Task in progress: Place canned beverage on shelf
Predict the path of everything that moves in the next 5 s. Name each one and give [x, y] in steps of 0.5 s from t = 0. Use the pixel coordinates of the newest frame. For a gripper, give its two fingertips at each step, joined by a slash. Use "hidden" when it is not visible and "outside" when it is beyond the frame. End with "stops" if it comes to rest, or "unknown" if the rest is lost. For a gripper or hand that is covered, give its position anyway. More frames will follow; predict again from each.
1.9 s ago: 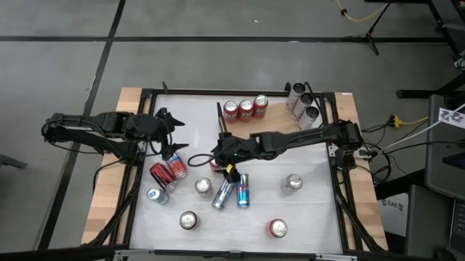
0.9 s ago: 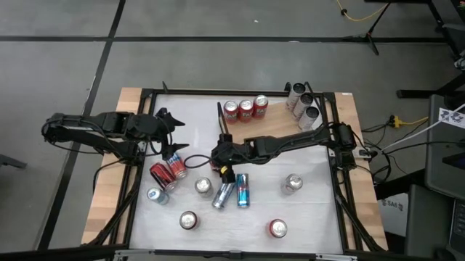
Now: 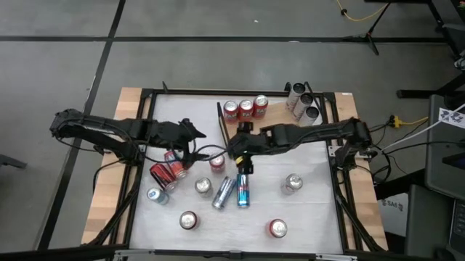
red soda can: [217, 164] [217, 163] [217, 163] [217, 163] [217, 163] [218, 164] [219, 166] [221, 168] [234, 161] [247, 137] [248, 130]
robot's left gripper: [207, 137]/[210, 156] [211, 145]/[217, 164] [210, 146]/[218, 164] [214, 150]/[221, 167] [214, 153]/[222, 170] [216, 157]/[223, 172] [217, 159]/[222, 171] [218, 162]/[221, 174] [236, 158]/[238, 172] [245, 121]/[249, 134] [248, 123]/[251, 135]
robot's right gripper: [233, 158]/[233, 139] [248, 155]/[249, 137] [251, 156]/[254, 138] [251, 156]/[253, 138] [251, 156]/[253, 138] [251, 156]/[253, 138] [251, 157]/[253, 139] [254, 157]/[255, 139] [269, 150]/[270, 131] [271, 146]/[273, 127] [271, 146]/[273, 127]

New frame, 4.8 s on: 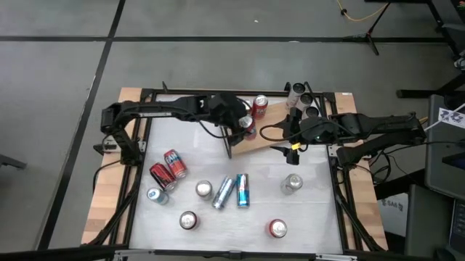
robot's left gripper: [247, 119]/[250, 132] [248, 126]/[252, 138] [248, 126]/[251, 140] [248, 126]/[251, 140] [247, 125]/[252, 140] [248, 121]/[251, 138] [223, 110]/[228, 129] [206, 133]/[210, 151] [209, 137]/[213, 154] stops
robot's right gripper: [270, 146]/[273, 127] [271, 146]/[273, 127] [271, 146]/[273, 127] [271, 146]/[273, 127] [271, 146]/[273, 127] [271, 147]/[273, 127] [269, 147]/[272, 128] [262, 153]/[266, 136] [256, 146]/[263, 132] [255, 138]/[263, 126] [249, 133]/[258, 121]

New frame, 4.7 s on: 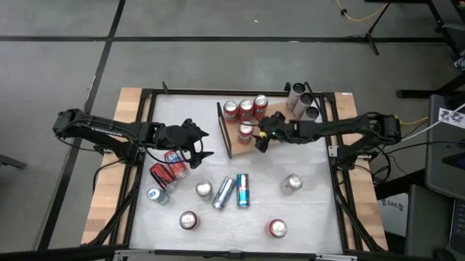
red soda can: [246, 133] [241, 132] [240, 132] [238, 130] [233, 128] stops
robot's left gripper: [209, 135]/[214, 152] [209, 135]/[214, 152] [209, 135]/[214, 152] [210, 135]/[214, 152] [210, 135]/[214, 152] [210, 135]/[214, 152] [207, 137]/[214, 151] [168, 158]/[185, 159] [164, 157]/[181, 152] [167, 161]/[182, 154] [171, 165]/[185, 157]
robot's right gripper: [253, 135]/[262, 123] [249, 133]/[257, 121] [250, 140]/[257, 127] [244, 137]/[252, 125] [241, 131]/[250, 119] [240, 133]/[248, 121] [243, 140]/[250, 127] [244, 144]/[250, 130] stops

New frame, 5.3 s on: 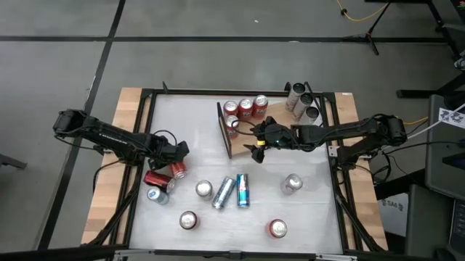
red can with blue logo: [177, 164] [188, 152] [193, 138] [196, 135] [198, 139] [201, 143] [202, 145] [204, 148] stops
robot's left gripper: [171, 162]/[185, 155] [182, 152]/[191, 147] [190, 123]/[200, 125] [194, 126]/[205, 130] [195, 129]/[207, 133] [197, 133]/[209, 139] [198, 136]/[210, 143] [203, 140]/[214, 149] [204, 140]/[214, 149] [204, 140]/[216, 152] [204, 136]/[218, 149]

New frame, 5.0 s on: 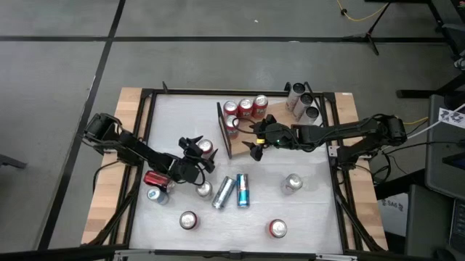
robot's left gripper: [204, 136]/[218, 149] [208, 132]/[222, 145] [216, 120]/[231, 134] [209, 104]/[226, 117] [182, 91]/[203, 105] [196, 143]/[202, 162] [191, 136]/[198, 155] [200, 136]/[203, 154] [203, 137]/[202, 155] [204, 135]/[203, 153] [210, 135]/[209, 153]

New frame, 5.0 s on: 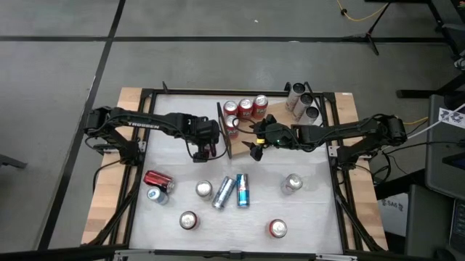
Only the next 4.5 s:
red can with blue logo: [206, 150] [206, 151] [208, 155] [211, 162] [227, 154] [248, 129] [251, 121] [250, 123] stops
robot's left gripper: [210, 135]/[209, 153] [208, 137]/[208, 153] [208, 144]/[209, 156] [210, 151]/[210, 164] [224, 140]/[226, 155] [245, 115]/[248, 128] [249, 113]/[250, 125] [247, 114]/[248, 126] stops
robot's right gripper: [243, 141]/[250, 127] [243, 141]/[250, 126] [254, 135]/[261, 120] [258, 132]/[265, 117] [259, 133]/[265, 117] [272, 125]/[280, 109] [275, 125]/[283, 109] [266, 132]/[275, 118] [259, 136]/[268, 122] [258, 136]/[267, 123]

